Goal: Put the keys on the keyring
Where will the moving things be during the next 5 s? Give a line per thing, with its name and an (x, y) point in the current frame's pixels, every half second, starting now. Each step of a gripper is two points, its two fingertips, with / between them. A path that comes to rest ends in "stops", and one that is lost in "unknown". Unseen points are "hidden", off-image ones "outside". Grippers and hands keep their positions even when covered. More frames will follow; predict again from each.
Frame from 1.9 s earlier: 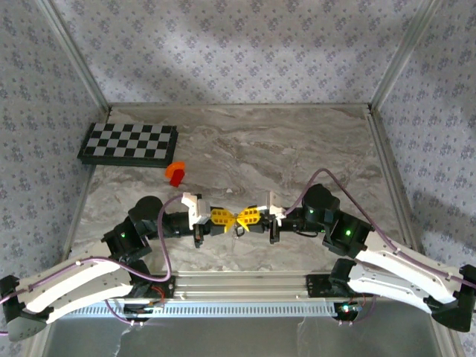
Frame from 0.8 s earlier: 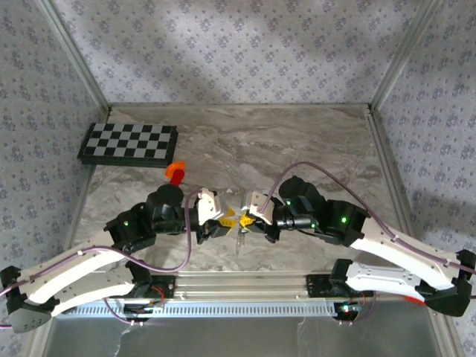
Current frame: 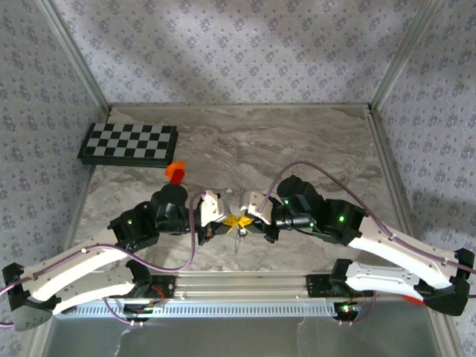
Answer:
robot's left gripper: (237, 221)/(237, 221) (238, 215)/(238, 216) (239, 214)/(240, 214) (240, 215)/(240, 216) (241, 215)/(241, 218) (239, 212)/(241, 222) (239, 221)/(239, 221) (242, 218)/(242, 218) (244, 221)/(244, 222) (244, 221)/(244, 221) (237, 210)/(239, 220)
robot's right gripper: (240, 222)/(240, 222) (239, 219)/(241, 212) (244, 219)/(248, 207) (243, 219)/(245, 213) (245, 218)/(245, 218) (244, 221)/(244, 220) (243, 224)/(243, 223) (243, 224)/(244, 216) (245, 225)/(246, 216) (247, 223)/(247, 222) (245, 222)/(246, 222)

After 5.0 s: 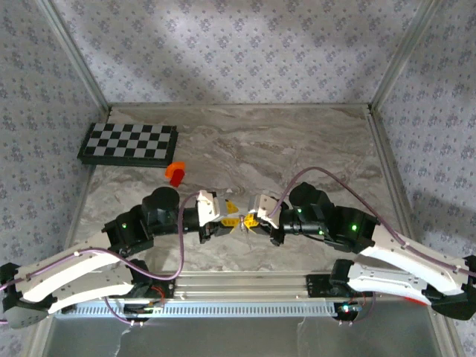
robot's left gripper: (237, 210)/(239, 219) (236, 217)/(238, 225) (238, 221)/(238, 222) (240, 219)/(240, 219) (244, 219)/(244, 219) (242, 215)/(243, 219) (241, 219)/(242, 219) (245, 219)/(245, 219) (244, 213)/(245, 216) (241, 218)/(241, 218) (241, 217)/(241, 217)

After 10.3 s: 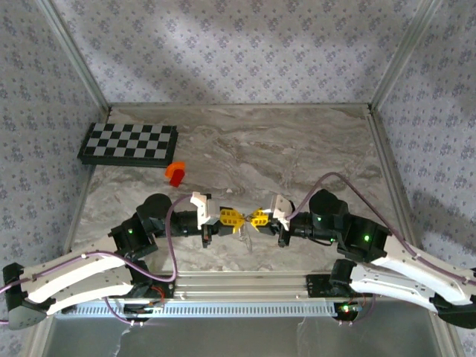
black-headed key: (249, 219) (248, 219) (248, 227) (248, 230) (248, 225) (248, 219) (248, 226) (247, 229) (249, 228) stops
robot's left gripper: (244, 219)/(244, 219) (243, 217)/(243, 217) (243, 219)/(243, 220) (245, 221)/(245, 221) (245, 222)/(245, 222) (231, 202)/(235, 214) (238, 209)/(240, 221) (243, 216)/(243, 219) (246, 217)/(246, 218) stops
robot's right gripper: (250, 219)/(250, 219) (247, 223)/(248, 220) (254, 224)/(257, 212) (249, 227)/(250, 218) (247, 224)/(248, 222) (251, 219)/(252, 218) (249, 219)/(249, 219) (248, 222)/(248, 221) (249, 222)/(251, 216) (251, 223)/(253, 213) (255, 225)/(256, 218)

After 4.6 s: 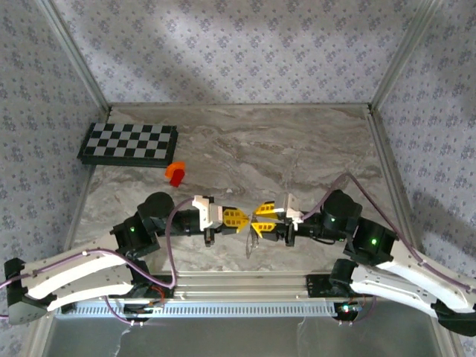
black-headed key: (254, 231) (253, 228) (252, 224) (250, 223) (247, 223) (246, 224) (246, 228) (248, 225) stops
robot's left gripper: (248, 219)/(248, 219) (249, 219)/(249, 219) (251, 220)/(251, 220) (248, 209)/(249, 216) (244, 212)/(245, 219) (244, 217)/(244, 217) (238, 220)/(238, 220) (244, 223)/(244, 223) stops
robot's right gripper: (252, 225)/(254, 214) (255, 227)/(257, 217) (254, 224)/(254, 220) (253, 217)/(253, 217) (249, 216)/(250, 216) (247, 218)/(248, 218) (250, 225)/(251, 216) (247, 232)/(248, 217) (248, 233)/(249, 220) (249, 233)/(249, 226) (248, 229)/(248, 228)

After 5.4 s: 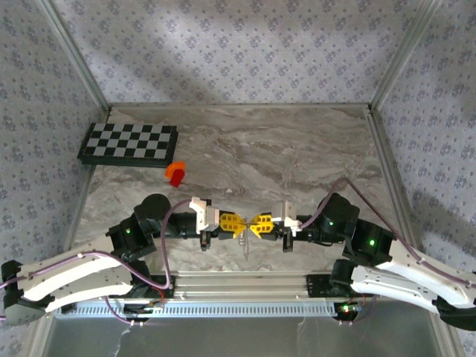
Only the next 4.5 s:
large metal keyring: (245, 239) (245, 239) (246, 231) (249, 204) (259, 181) (246, 168) (243, 176) (244, 181) (252, 190) (254, 199)
black-headed key: (251, 224) (253, 222) (252, 213) (256, 190) hidden hidden hidden hidden hidden hidden
robot's left gripper: (245, 224)/(245, 224) (246, 223)/(246, 223) (241, 214)/(242, 219) (234, 202)/(242, 215) (227, 198)/(238, 213) (221, 192)/(241, 214) (219, 191)/(240, 213) (218, 191)/(238, 212) (219, 192)/(239, 213) (220, 194)/(240, 215)
robot's right gripper: (250, 226)/(250, 225) (253, 224)/(253, 224) (251, 216)/(251, 215) (258, 188)/(259, 188) (257, 162)/(257, 161) (245, 146)/(245, 145) (245, 170)/(245, 170) (255, 194)/(256, 193) (265, 209)/(266, 208) (271, 222)/(271, 222)

